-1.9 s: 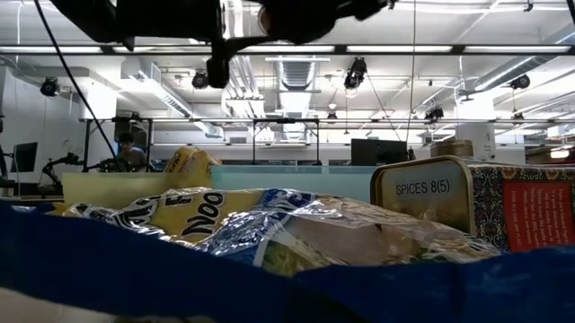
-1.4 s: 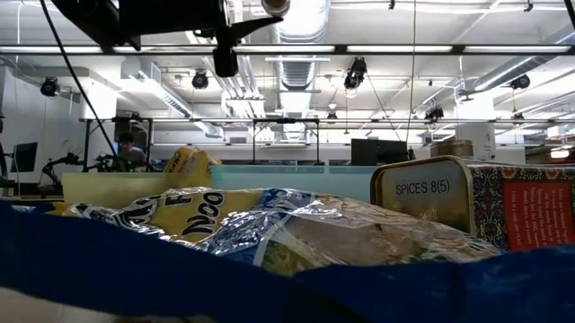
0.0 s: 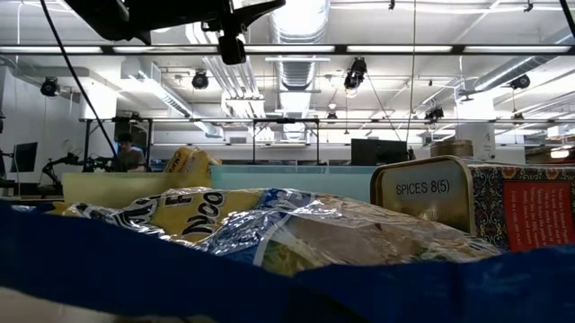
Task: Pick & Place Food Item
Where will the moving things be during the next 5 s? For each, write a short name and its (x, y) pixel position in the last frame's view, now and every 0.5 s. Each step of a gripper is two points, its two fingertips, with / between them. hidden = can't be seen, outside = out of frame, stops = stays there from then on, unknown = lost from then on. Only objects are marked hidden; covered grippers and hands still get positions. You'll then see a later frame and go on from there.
small glass spice jar: hidden hidden hidden hidden hidden hidden (344, 34) (395, 66) (459, 105) (498, 128) hidden
robot's left gripper: outside (285, 2)/outside (285, 1)/outside (285, 3)/outside (286, 5)/outside (281, 1)/outside (274, 49)/(274, 11) (244, 105)/(253, 73) (229, 125)/(241, 98) (230, 111)/(235, 83) (230, 109)/(234, 82)
robot's right gripper: outside outside outside outside outside outside (316, 3)/(327, 11) (400, 65)/(413, 68) (459, 103)/(473, 101) (479, 147)/(495, 145) (474, 183)/(491, 182)

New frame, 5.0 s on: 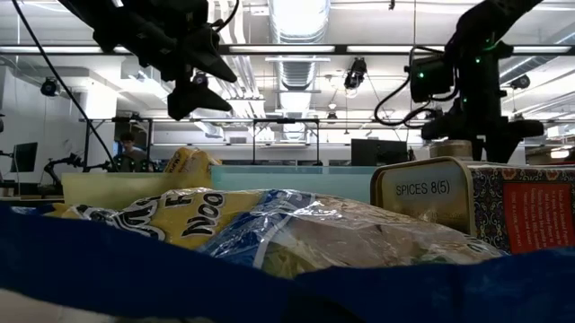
robot's right gripper: (474, 183)/(491, 182) (471, 185)/(488, 185) (468, 173)/(485, 174) (477, 171)/(495, 171) (473, 187)/(491, 186) (468, 191)/(485, 191) (471, 194)/(491, 193) (471, 194)/(493, 194) (471, 168)/(493, 170) (476, 134)/(492, 141) (482, 110)/(478, 121)

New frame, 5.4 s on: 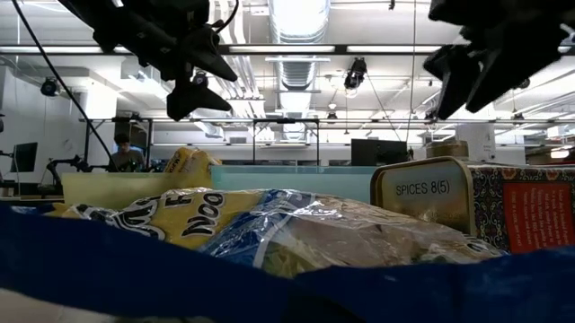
wooden-handled utensil: hidden hidden hidden hidden hidden hidden hidden hidden (334, 97) (304, 139) hidden
robot's right gripper: (470, 110)/(443, 117) (455, 156)/(416, 152) (481, 195)/(426, 192) (449, 207)/(400, 200) (467, 236)/(413, 229) (442, 238)/(433, 237) (429, 231)/(425, 230) (404, 170)/(402, 170) (343, 105)/(343, 105) (309, 141)/(309, 141) (315, 183)/(315, 183)

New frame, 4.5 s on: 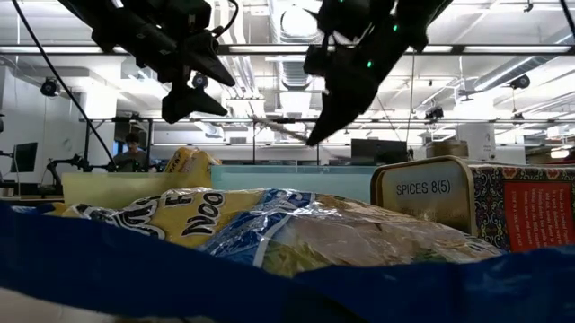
robot's left gripper: (226, 114)/(233, 86) (226, 114)/(233, 86) (226, 114)/(233, 86) (226, 114)/(233, 86) (226, 114)/(233, 86) (227, 113)/(233, 85) (228, 114)/(234, 89) (229, 99)/(230, 66) (205, 92)/(204, 31) (187, 154)/(216, 78) (173, 224)/(214, 158)
robot's right gripper: (309, 141)/(309, 141) (315, 183)/(315, 183) (321, 196)/(321, 196) (323, 200)/(323, 201) (323, 197)/(324, 202) (319, 174)/(320, 184) (341, 117)/(337, 130) (394, 71)/(379, 98) (422, 77)/(408, 88) (428, 98)/(414, 106) (436, 78)/(415, 94)

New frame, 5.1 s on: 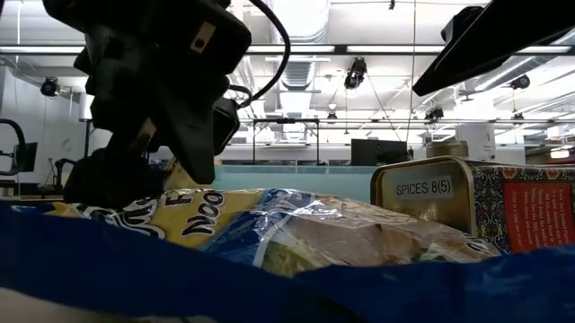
blue and yellow ramen packet: (279, 257) (279, 257) (278, 257) (277, 261) (275, 245) (235, 161) (208, 106) (188, 83) (168, 103) (160, 131) (154, 158)
robot's left gripper: (160, 238)/(201, 179) (182, 249)/(224, 192) (174, 249)/(204, 189) (182, 229)/(189, 213) (167, 198)/(167, 197) (182, 70)/(182, 70) (173, 23)/(173, 23) (164, 23)/(164, 23) (148, 63)/(148, 63) (142, 96)/(142, 96) (153, 126)/(153, 126)
robot's right gripper: (436, 78)/(415, 94) (435, 76)/(414, 93) (435, 74)/(413, 92) (438, 71)/(414, 92) (446, 69)/(419, 91) (446, 69)/(419, 91) (446, 71)/(420, 93) (446, 74)/(421, 96) (448, 74)/(423, 97) (459, 112)/(431, 123) (456, 117)/(428, 123)

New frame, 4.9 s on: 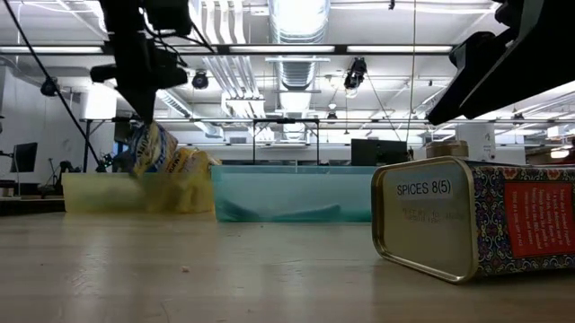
blue and yellow ramen packet: (153, 153) (158, 177) (155, 181) stops
patterned spice tin: (485, 220) (485, 220) (485, 220) (485, 220) (485, 220) (485, 220) (485, 220) (485, 220) (485, 220) (456, 220) (357, 218)
robot's left gripper: (148, 120)/(148, 120) (163, 148)/(163, 148) (162, 156)/(162, 156) (156, 158)/(162, 160) (151, 156)/(168, 158) (155, 129)/(174, 125) (187, 92)/(198, 68) (195, 92)/(198, 57) (217, 86)/(214, 37) (219, 80)/(216, 29) (192, 92)/(172, 45)
robot's right gripper: (459, 116)/(430, 123) (447, 120)/(421, 124) (449, 121)/(422, 125) (452, 121)/(423, 126) (454, 122)/(425, 126) (476, 126)/(436, 134) (567, 121)/(485, 151) outside/(535, 158) outside/(565, 160) outside (492, 220)/(460, 215)

